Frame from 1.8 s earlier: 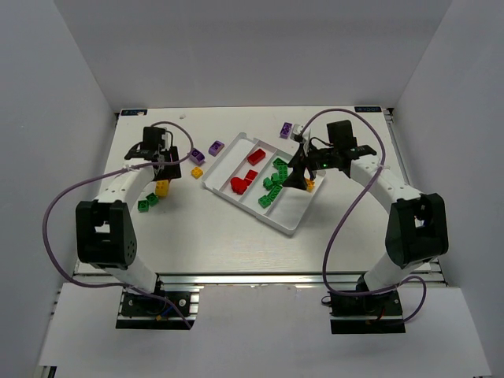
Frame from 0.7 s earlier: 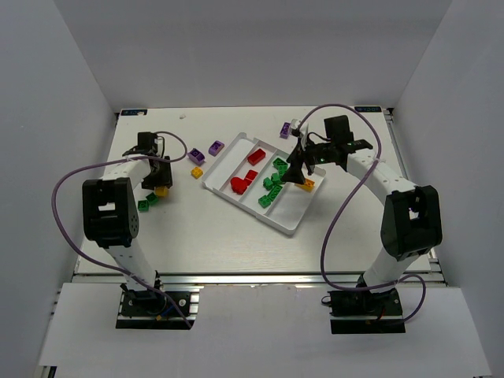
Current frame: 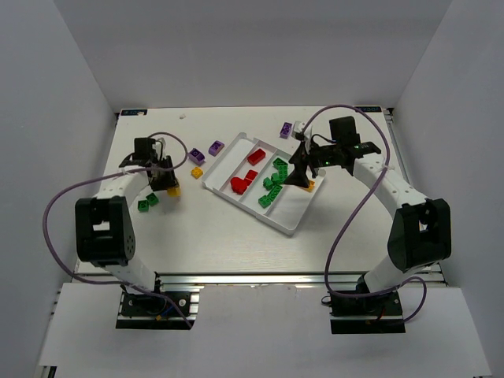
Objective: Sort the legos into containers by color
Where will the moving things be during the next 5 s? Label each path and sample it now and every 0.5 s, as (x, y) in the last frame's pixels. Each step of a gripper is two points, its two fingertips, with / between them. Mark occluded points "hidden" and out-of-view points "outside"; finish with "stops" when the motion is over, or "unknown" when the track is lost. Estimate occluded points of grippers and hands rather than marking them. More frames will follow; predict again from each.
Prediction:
large rounded yellow brick: (173, 189) (211, 175) (227, 171) (241, 169) (250, 169) (254, 165) (268, 170) (293, 191) (295, 201) stops
robot's left gripper: (170, 187)/(178, 185) (208, 173)/(216, 172) (225, 170)/(233, 168) (237, 168)/(244, 167) (248, 168)/(255, 168) (252, 162)/(259, 162) (267, 168)/(273, 169) (292, 192)/(297, 193) (286, 193)/(296, 196) (239, 164)/(258, 165) (205, 182)/(226, 176)
robot's right gripper: (284, 181)/(289, 162) (283, 177)/(288, 164) (286, 176)/(289, 167) (288, 174)/(291, 168) (292, 173)/(295, 166) (292, 174)/(295, 167) (297, 172)/(301, 165) (304, 168)/(310, 161) (306, 163)/(314, 156) (290, 127)/(307, 125) (281, 125)/(297, 126)

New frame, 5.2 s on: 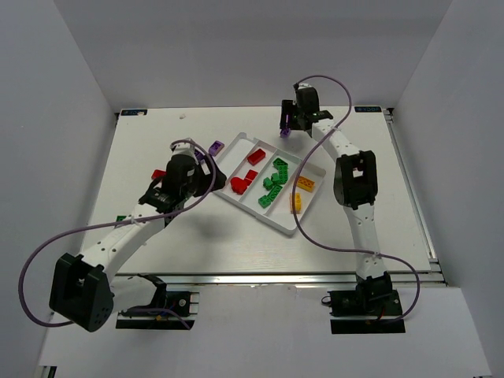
flat purple brick: (286, 130) hidden hidden (269, 117) (242, 131) (240, 136) (240, 145) (240, 149) stops
robot's left gripper: (203, 183)/(225, 176) (196, 183)/(217, 175) (191, 183)/(213, 174) (189, 183)/(211, 173) (182, 187)/(203, 175) (180, 191)/(200, 178) (179, 192)/(199, 178) (186, 174)/(194, 169) (180, 166)/(195, 154) (178, 166)/(194, 155) (181, 162)/(197, 152)
robot's right gripper: (282, 125)/(297, 125) (281, 131)/(296, 132) (283, 131)/(290, 132) (266, 122)/(272, 119) (238, 138)/(243, 134) (240, 142)/(245, 137) (237, 150)/(248, 137) (253, 137)/(255, 129) (270, 161)/(272, 153) (276, 166)/(281, 154) (278, 167)/(283, 155)

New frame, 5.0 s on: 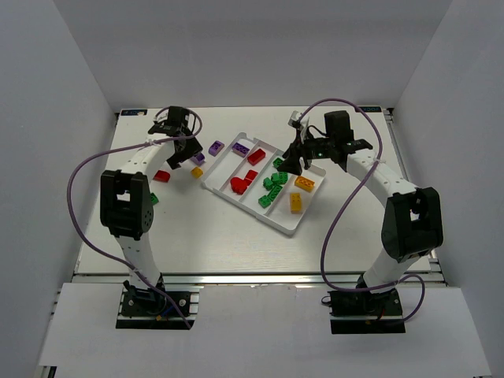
rounded purple brick: (197, 157) (197, 157) (197, 157) (197, 156) (207, 143) (224, 147) (228, 161) stops
robot's left gripper: (180, 165)/(195, 155) (185, 158)/(200, 149) (190, 159)/(202, 152) (194, 158)/(201, 154) (205, 138)/(213, 135) (232, 153)/(239, 151) (226, 151)/(236, 148) (224, 145)/(233, 143) (201, 141)/(215, 141) (209, 147)/(222, 149) (209, 148)/(217, 149)

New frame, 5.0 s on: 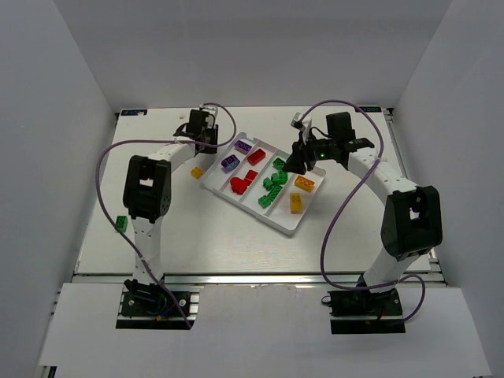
small purple brick: hidden (224, 139) (236, 149) (241, 152) stops
red brick: hidden (161, 176) hidden hidden hidden (161, 176) (161, 176) (161, 176) (167, 174) (203, 164) (238, 168)
robot's left gripper: (207, 147)/(215, 148) (222, 139)/(230, 138) (236, 152)/(243, 151) (236, 145)/(248, 145) (220, 153)/(220, 153) (156, 181)/(169, 162) (154, 184)/(165, 166) (155, 181)/(163, 169) (162, 180)/(167, 173) (218, 165)/(225, 161) (245, 160)/(253, 160)

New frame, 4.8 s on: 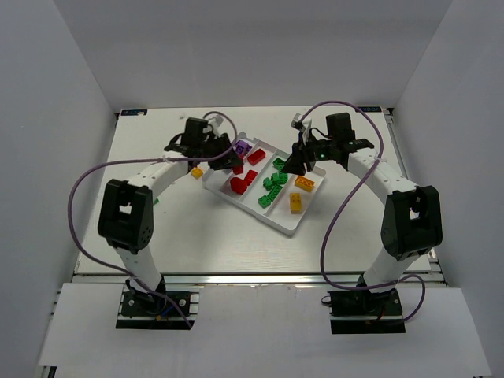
small square yellow brick: (197, 172) (197, 172) (197, 172) (197, 172) (197, 172) (197, 172) (197, 172) (197, 171) (196, 169) (250, 169) (282, 191)
robot's left gripper: (235, 165)/(242, 163) (245, 165)/(252, 165) (243, 168)/(250, 169) (237, 162)/(250, 162) (178, 169)/(198, 156) (182, 172)/(199, 157) (184, 176)/(199, 163) (191, 177)/(200, 168) (194, 169)/(201, 163) (259, 180)/(266, 177) (283, 195)/(290, 195)
robot's right gripper: (282, 170)/(286, 163) (282, 170)/(287, 162) (282, 170)/(287, 162) (282, 171)/(287, 163) (282, 172)/(287, 164) (282, 172)/(287, 164) (282, 173)/(287, 165) (282, 173)/(287, 165) (282, 173)/(287, 165) (284, 172)/(288, 164) (294, 167)/(300, 158)

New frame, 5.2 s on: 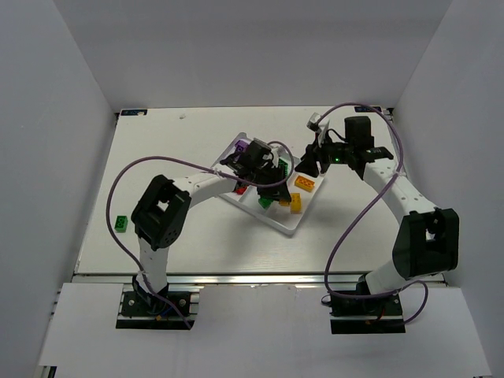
small square yellow brick: (284, 201) (286, 211) (288, 216) stops
robot's left gripper: (283, 199)/(290, 199) (275, 201)/(295, 202) (206, 189)/(230, 182) (149, 197)/(172, 179) (117, 193)/(138, 170) (147, 177)/(147, 177) (149, 212)/(166, 192) (143, 203)/(151, 182) (131, 209)/(136, 186) (138, 214)/(141, 195) (140, 212)/(142, 201)
robot's right gripper: (294, 168)/(300, 159) (297, 171)/(303, 161) (291, 177)/(295, 168) (207, 200)/(210, 186) (160, 213)/(173, 199) (188, 191)/(191, 186) (234, 152)/(235, 142) (262, 168)/(263, 163) (270, 166)/(271, 161) (274, 163)/(275, 158) (276, 162)/(278, 157)

